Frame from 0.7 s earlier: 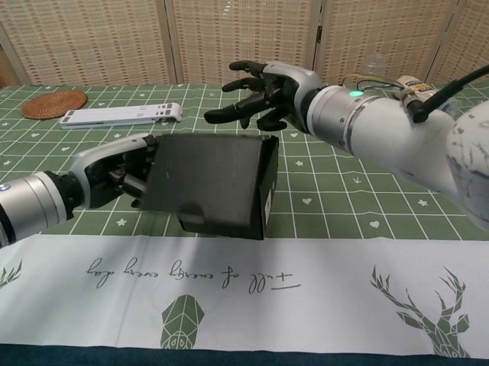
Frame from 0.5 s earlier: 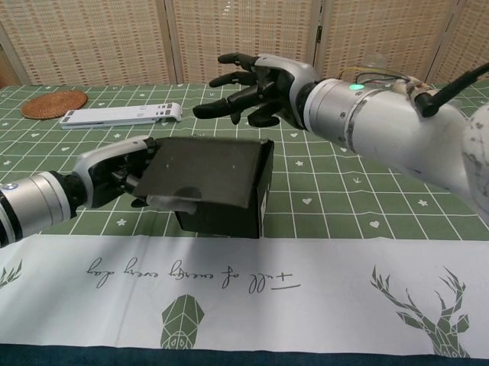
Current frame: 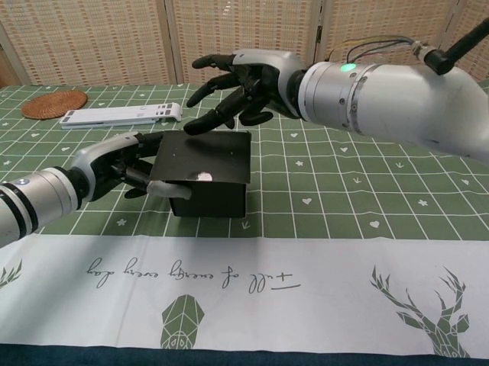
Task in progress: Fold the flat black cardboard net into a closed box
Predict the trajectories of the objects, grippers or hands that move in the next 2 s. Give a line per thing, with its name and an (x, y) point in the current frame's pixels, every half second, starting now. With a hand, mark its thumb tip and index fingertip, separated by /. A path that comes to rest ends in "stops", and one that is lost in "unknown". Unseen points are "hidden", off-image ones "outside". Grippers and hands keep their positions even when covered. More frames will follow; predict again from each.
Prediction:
black cardboard box: (205, 172) (193, 172) (196, 176) stops
left robot hand: (188, 193)/(181, 136) (182, 191)/(166, 133) (144, 188)/(139, 125) (96, 164)/(89, 97) (86, 151)/(79, 82)
right robot hand: (186, 129)/(193, 65) (196, 168)/(179, 98) (215, 180)/(191, 117) (227, 174)/(205, 139) (222, 172)/(207, 148)

